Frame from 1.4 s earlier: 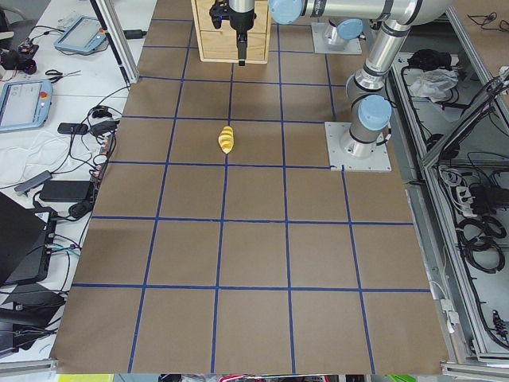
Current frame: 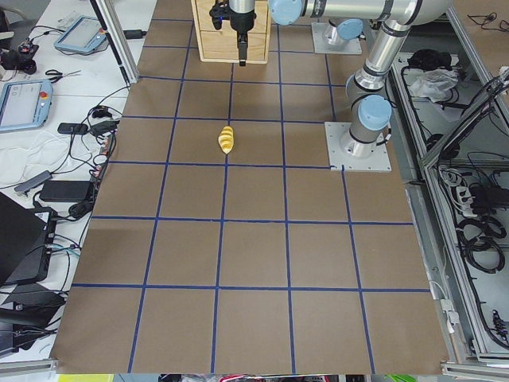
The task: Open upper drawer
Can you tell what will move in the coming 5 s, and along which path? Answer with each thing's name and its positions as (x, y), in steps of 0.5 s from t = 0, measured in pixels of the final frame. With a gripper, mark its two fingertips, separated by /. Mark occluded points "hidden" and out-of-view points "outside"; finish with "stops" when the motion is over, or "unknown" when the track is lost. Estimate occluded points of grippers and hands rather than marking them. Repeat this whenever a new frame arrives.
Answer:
black robot gripper: (243, 65)/(243, 62) (238, 64)/(239, 61) (234, 64)/(236, 59) (230, 63)/(233, 58) (229, 51)/(232, 47) (227, 38)/(231, 36) stops

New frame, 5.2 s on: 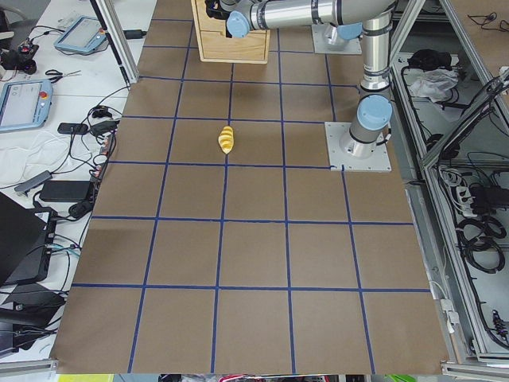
black robot gripper: (227, 37)/(231, 36) (226, 39)/(229, 37) (224, 41)/(226, 39) (223, 42)/(224, 41) (223, 43)/(225, 41) (224, 44)/(226, 42) (224, 45)/(226, 43) (224, 46)/(226, 44) (224, 47)/(225, 45) stops

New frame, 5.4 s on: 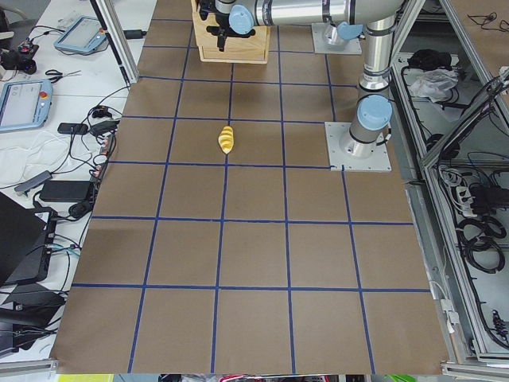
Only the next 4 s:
black robot gripper: (221, 51)/(221, 48) (220, 52)/(219, 49) (218, 54)/(217, 51) (217, 56)/(216, 52) (216, 57)/(214, 53) (215, 58)/(213, 54) (218, 55)/(216, 51) (222, 56)/(221, 51) (228, 61)/(227, 57)

